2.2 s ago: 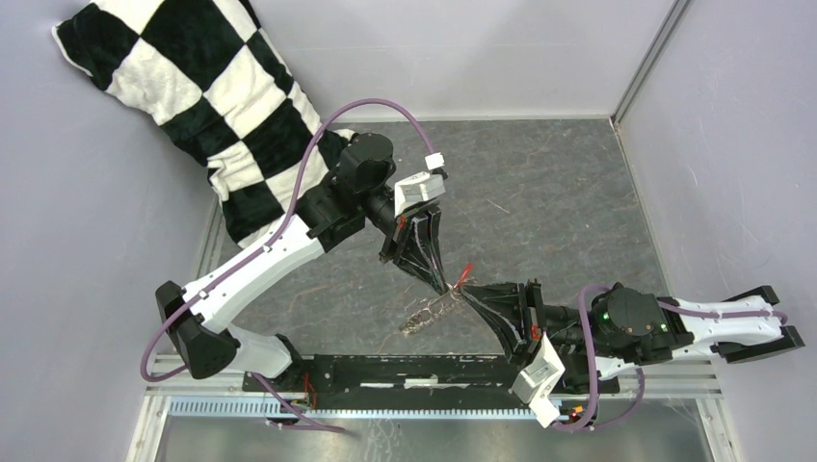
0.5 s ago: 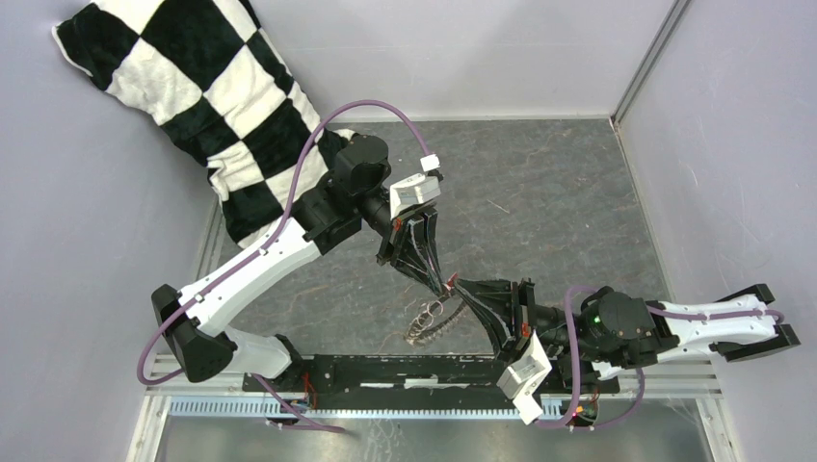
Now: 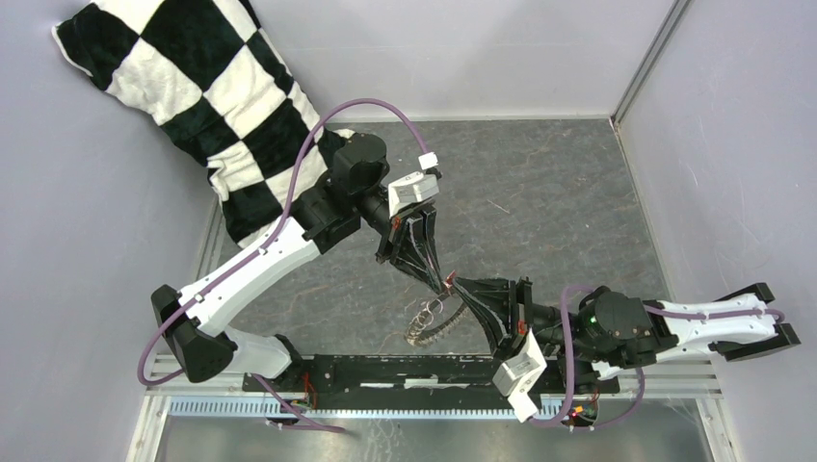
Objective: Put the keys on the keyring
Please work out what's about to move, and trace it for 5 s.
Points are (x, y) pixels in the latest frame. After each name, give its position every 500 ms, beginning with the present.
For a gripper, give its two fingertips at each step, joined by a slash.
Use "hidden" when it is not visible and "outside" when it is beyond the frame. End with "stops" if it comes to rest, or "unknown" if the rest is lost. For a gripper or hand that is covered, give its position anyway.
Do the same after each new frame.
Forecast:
large metal keyring: (438, 315) (432, 285) (428, 286) (441, 307) (441, 305) (431, 297) (411, 278) (377, 249) (363, 293) (360, 304) (359, 318)
key with red tag: (449, 281) (443, 288) (444, 265) hidden (446, 286) (396, 331) (403, 344) stops
robot's left gripper: (443, 290)/(443, 290) (439, 266)/(439, 266) (438, 271)/(438, 271) (439, 279)/(439, 279) (438, 278)/(438, 278) (436, 281)/(436, 281) (410, 239)/(410, 239) (374, 257)/(374, 257) (360, 284)/(360, 284) (358, 294)/(358, 294) (359, 300)/(359, 300)
robot's right gripper: (447, 281)/(447, 281) (438, 281)/(438, 281) (444, 258)/(444, 258) (445, 255)/(445, 255) (445, 272)/(445, 272) (448, 275)/(448, 275) (454, 274)/(462, 251) (439, 331)/(439, 308) (404, 335)/(400, 318) (395, 341)/(390, 328) (401, 345)/(396, 334)

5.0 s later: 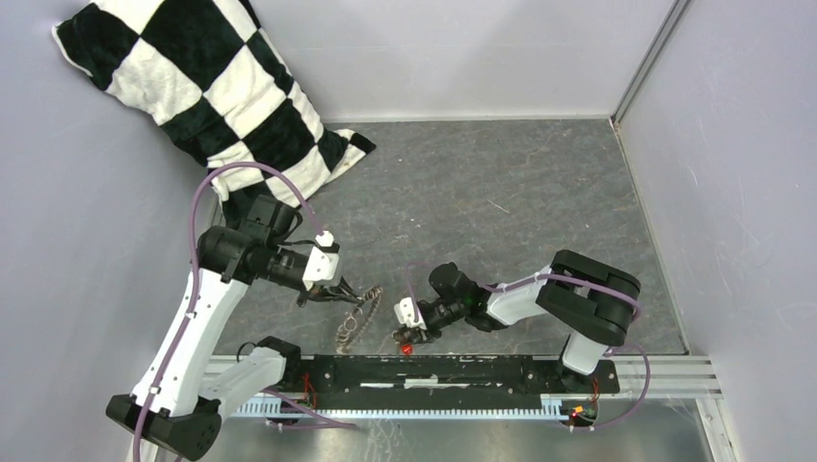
large metal keyring: (359, 319) (365, 320) (371, 314) (365, 316) (363, 319) (384, 313) (398, 315) (400, 318) (395, 317) stops
key with red tag: (405, 346) (403, 343) (403, 342) (402, 342) (404, 325) (424, 270) (427, 267) (413, 297) stops
robot's left gripper: (359, 300)/(359, 300) (358, 305)/(358, 305) (358, 305)/(358, 305) (358, 305)/(358, 305) (359, 306)/(359, 306) (377, 302)/(377, 302) (391, 299)/(391, 299) stops
robot's right gripper: (401, 345)/(397, 335) (399, 341)/(395, 330) (397, 335)/(394, 323) (397, 334)/(397, 330) (397, 316)/(397, 316) (431, 256)/(431, 256) (432, 263)/(432, 263) (417, 297)/(417, 297) stops

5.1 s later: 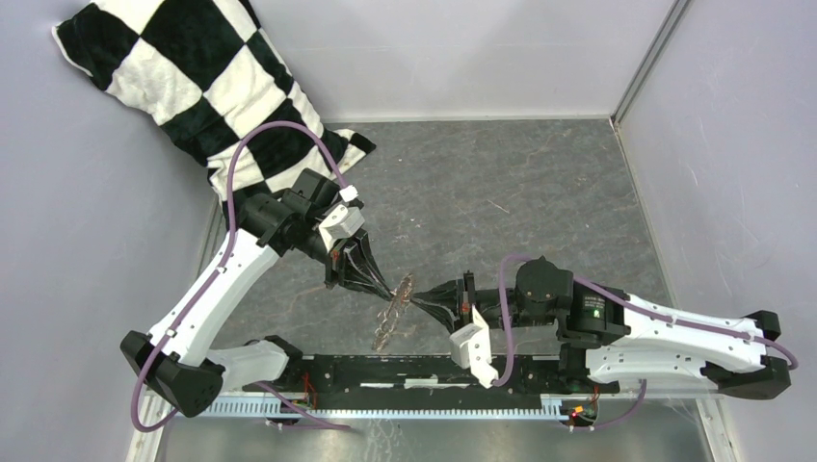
large metal keyring: (394, 310) (397, 318) (398, 318) (390, 319) (386, 324) stops
key with red tag: (407, 299) (403, 300) (402, 299) hidden hidden hidden hidden (437, 321) stops
robot's left gripper: (392, 297)/(392, 297) (392, 297)/(392, 297) (392, 297)/(392, 297) (392, 298)/(392, 298) (389, 298)/(389, 298) (382, 312)/(382, 312) stops
robot's right gripper: (410, 299)/(410, 299) (408, 300)/(408, 300) (407, 299)/(407, 299) (407, 296)/(407, 296) (418, 292)/(418, 292) (450, 315)/(450, 315) (444, 314)/(444, 311) (442, 316)/(445, 301) (442, 315)/(443, 305) (441, 305)/(444, 297) (440, 316)/(443, 304)

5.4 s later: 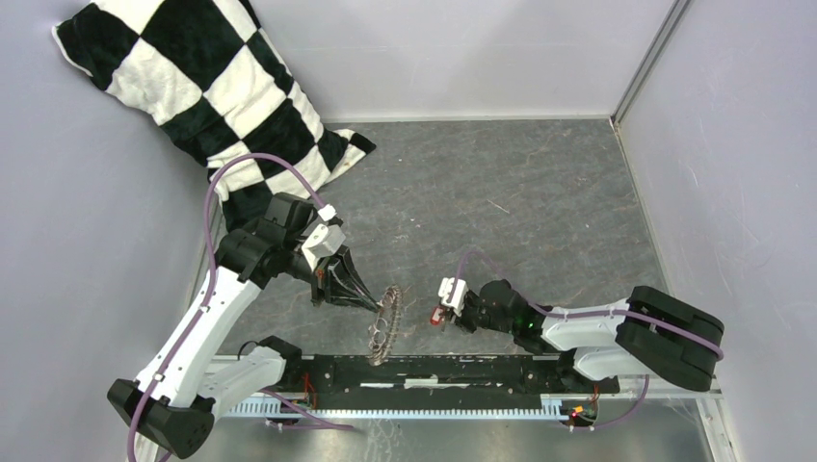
large metal keyring: (386, 325) (385, 324) (383, 322) (383, 322) (382, 324) (382, 326) (383, 326) (384, 317) (388, 300) (389, 291) (393, 288)
key with red tag: (438, 317) (438, 314) (438, 313) (438, 313) (438, 313) (437, 312) (435, 308) (428, 285) (420, 268) stops
robot's left gripper: (379, 308)/(379, 308) (379, 306)/(379, 306) (379, 306)/(379, 306) (379, 305)/(379, 305) (378, 306)/(378, 306) (378, 307)/(378, 307) (378, 307)/(378, 307) (379, 302)/(379, 302) (385, 282)/(385, 282) (387, 267)/(387, 267) (388, 272)/(388, 272)
robot's right gripper: (439, 314)/(442, 306) (442, 307)/(442, 307) (442, 306)/(444, 299) (442, 311)/(446, 301) (442, 311)/(446, 301) (441, 307)/(444, 300) (441, 303)/(441, 303) (429, 279)/(429, 279) (418, 262)/(418, 262) (429, 267)/(429, 267) (422, 265)/(422, 265)

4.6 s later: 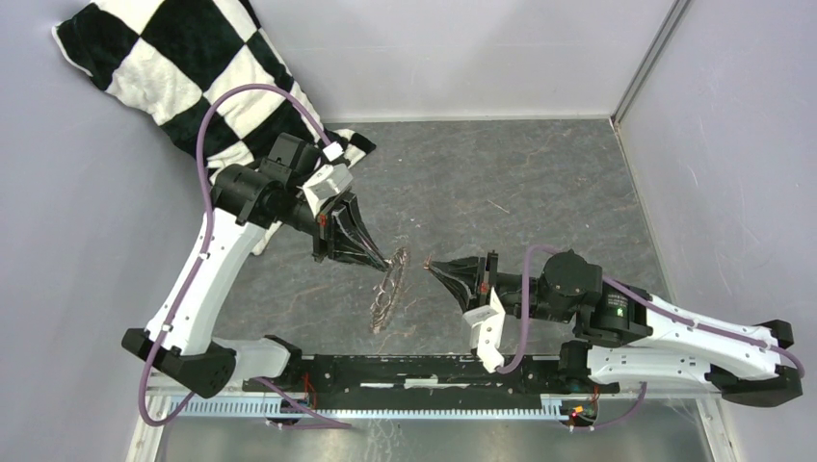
large metal keyring: (389, 290) (394, 287) (395, 302) (396, 295) (396, 295) (392, 301) (390, 303) (393, 300) (390, 306) stops
key with red tag: (428, 265) (420, 271) (412, 279) (405, 282) (402, 285) (402, 283) (402, 281) (400, 283) stops
robot's left gripper: (387, 267)/(387, 267) (389, 274)/(389, 274) (391, 277)/(391, 277) (389, 279)/(389, 279) (389, 279)/(389, 279) (389, 281)/(389, 281) stops
robot's right gripper: (427, 265)/(427, 265) (421, 267)/(421, 267) (412, 279)/(412, 279) (407, 281)/(407, 281) (403, 283)/(403, 283) stops

